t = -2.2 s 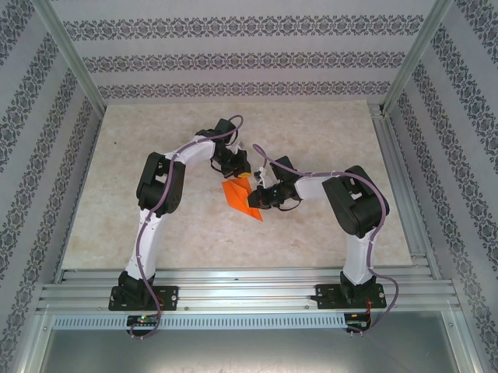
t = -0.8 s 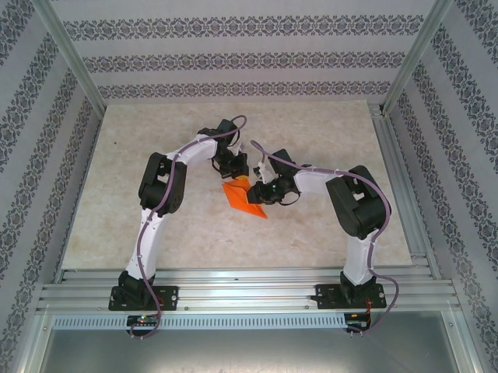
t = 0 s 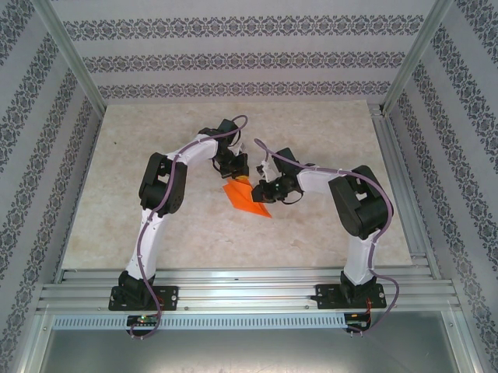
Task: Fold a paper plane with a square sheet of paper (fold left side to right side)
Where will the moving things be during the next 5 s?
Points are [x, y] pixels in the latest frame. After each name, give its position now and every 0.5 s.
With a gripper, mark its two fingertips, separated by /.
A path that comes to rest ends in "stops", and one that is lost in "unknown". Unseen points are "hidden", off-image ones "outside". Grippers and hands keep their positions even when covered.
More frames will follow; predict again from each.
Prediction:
robot's left gripper: [246, 178]/[246, 178] [245, 178]/[245, 178] [246, 178]/[246, 178] [218, 161]/[220, 160] [222, 202]/[222, 202] [235, 203]/[235, 203] stops
robot's right gripper: [251, 200]/[252, 200] [253, 201]/[254, 201] [249, 203]/[250, 203] [247, 203]/[248, 204] [245, 208]/[245, 208] [239, 205]/[240, 205] [239, 202]/[243, 204] [242, 197]/[243, 197] [246, 197]/[246, 197] stops

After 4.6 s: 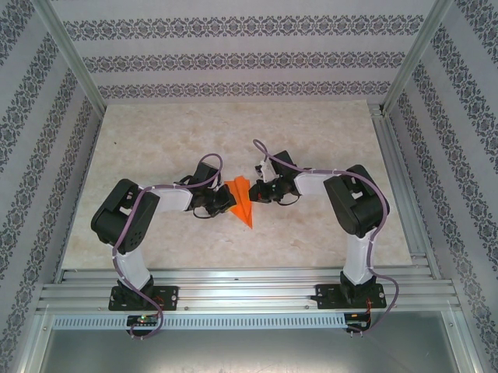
robot's left gripper: [235, 206]/[235, 205] [235, 205]/[235, 204] [235, 204]/[236, 204] [235, 204]/[236, 204] [227, 196]/[230, 194] [241, 186]/[241, 186] [246, 188]/[246, 187] [241, 193]/[242, 193] stops
robot's right gripper: [248, 199]/[248, 199] [247, 197]/[247, 197] [247, 196]/[247, 196] [247, 196]/[247, 196] [247, 197]/[247, 197] [247, 197]/[247, 197] [247, 197]/[247, 197] [247, 197]/[247, 197] [251, 192]/[256, 192] [242, 206]/[244, 206] [244, 213]/[246, 213]

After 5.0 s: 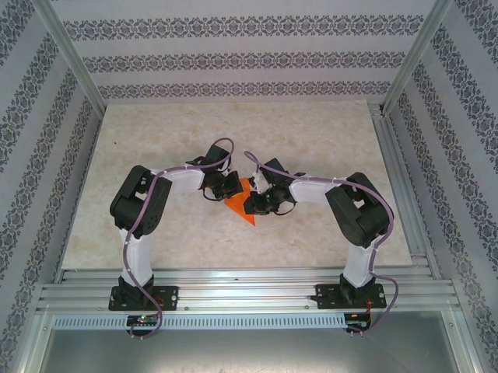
robot's left gripper: [240, 193]/[241, 193] [240, 193]/[240, 193] [240, 194]/[240, 193] [240, 194]/[240, 194] [240, 194]/[240, 194] [240, 194]/[240, 193] [234, 181]/[235, 180] [248, 209]/[249, 208] [248, 209]/[248, 209] [241, 199]/[242, 199] [239, 190]/[239, 189]
robot's right gripper: [244, 213]/[246, 213] [245, 216]/[247, 216] [248, 220]/[250, 220] [255, 234]/[257, 234] [244, 207]/[246, 207] [250, 223]/[252, 223] stops

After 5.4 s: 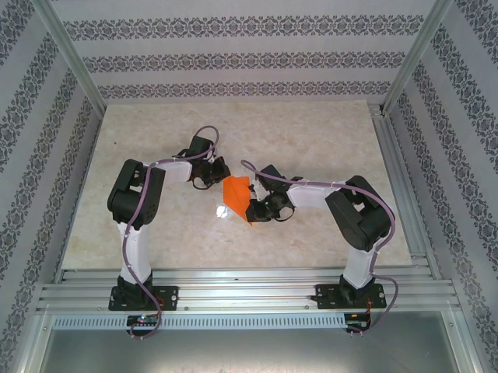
orange paper sheet: [239, 198] [239, 198] [239, 198] [239, 198] [240, 198] [240, 198] [240, 198] [239, 196] [239, 196] [237, 181] [237, 170]
robot's left gripper: [228, 175]/[228, 175] [210, 161]/[214, 159] [244, 173]/[244, 173] [243, 186]/[243, 186] [243, 186]/[243, 186] [243, 186]/[243, 186] [241, 185]/[245, 183] [216, 158]/[227, 153] [208, 181]/[220, 175] [213, 179]/[223, 171] [224, 161]/[230, 156]
robot's right gripper: [248, 222]/[250, 222] [248, 221]/[250, 221] [250, 199]/[253, 200] [240, 203]/[241, 203] [238, 207]/[239, 207] [245, 219]/[246, 219] [253, 226]/[257, 227] [246, 189]/[255, 189] [243, 189]/[245, 190] [245, 170]/[245, 170] [245, 162]/[245, 162]

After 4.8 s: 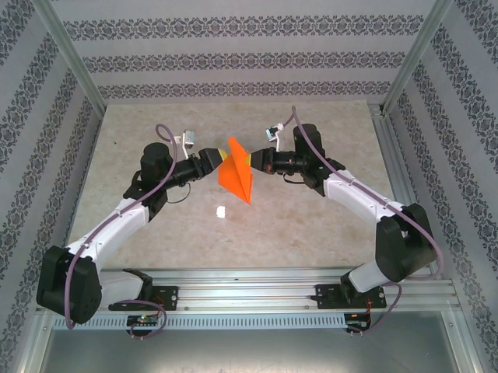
orange paper sheet: [237, 171] [237, 169] [239, 169] [259, 175] [262, 183] [262, 182] [264, 178] [263, 175] [258, 172] stops
robot's left gripper: [219, 161]/[226, 156] [233, 162]/[239, 158] [235, 160]/[239, 157] [213, 154]/[227, 151] [211, 157]/[224, 140] [223, 181]/[237, 158] [241, 185]/[247, 174] [244, 181]/[246, 179] [243, 173]/[243, 173] stops
robot's right gripper: [245, 162]/[245, 162] [241, 160]/[241, 160] [244, 159]/[244, 159] [261, 166]/[261, 166] [265, 187]/[265, 187] [261, 183]/[261, 183] [260, 184]/[260, 184] [259, 186]/[259, 186] [265, 190]/[286, 166] [273, 201]/[293, 186] [264, 202]/[282, 185]

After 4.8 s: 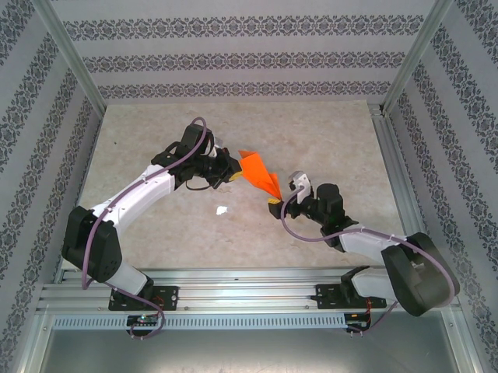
orange paper sheet: [258, 172] [258, 172] [256, 171] [255, 171] [248, 165] [253, 184] [259, 203] [260, 204] [260, 204] [260, 205] [261, 194]
robot's left gripper: [242, 173]/[243, 173] [242, 173]/[243, 173] [242, 173]/[242, 173] [237, 176]/[243, 169] [172, 155]/[183, 137] [169, 183]/[181, 164] [172, 191]/[185, 175] [228, 216]/[242, 209] [248, 195]/[259, 190] [254, 196]/[254, 196] [255, 186]/[256, 186]
robot's right gripper: [268, 199]/[287, 183] [260, 197]/[275, 180] [262, 192]/[266, 187] [267, 192]/[267, 191] [253, 176]/[254, 176] [272, 193]/[272, 193] [246, 238]/[259, 212] [282, 196]/[301, 198] [289, 195]/[303, 200] [287, 196]/[296, 202] [276, 192]/[282, 198]

